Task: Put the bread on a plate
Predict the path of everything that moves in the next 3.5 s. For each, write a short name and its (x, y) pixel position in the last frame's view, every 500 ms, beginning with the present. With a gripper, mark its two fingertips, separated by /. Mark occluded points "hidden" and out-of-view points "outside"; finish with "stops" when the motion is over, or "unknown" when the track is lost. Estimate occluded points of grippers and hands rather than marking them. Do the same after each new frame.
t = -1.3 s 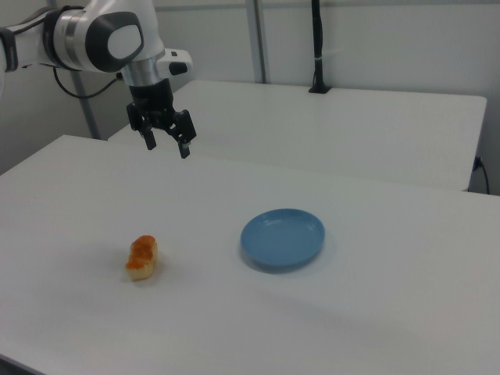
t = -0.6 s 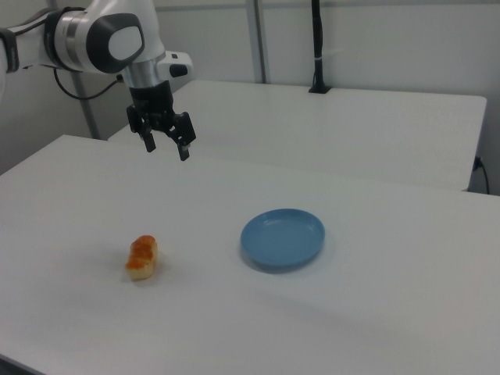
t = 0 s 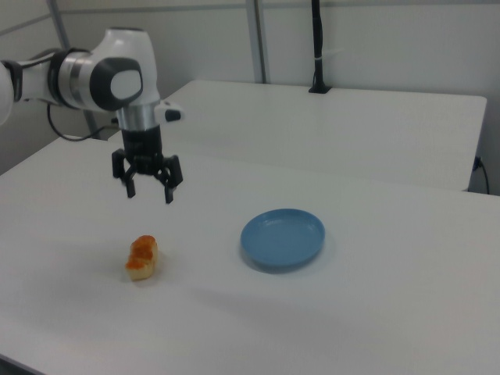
golden bread roll: (142, 257) (142, 257) (156, 251) (187, 237) (217, 223) (241, 219) (258, 223) (275, 227)
gripper: (170, 202)/(136, 198) (165, 234)/(128, 234) (158, 252)/(123, 254) (156, 256)/(139, 258) (214, 215)/(202, 215) (273, 229)/(261, 227) (292, 225)/(269, 222) (289, 203)/(258, 199)

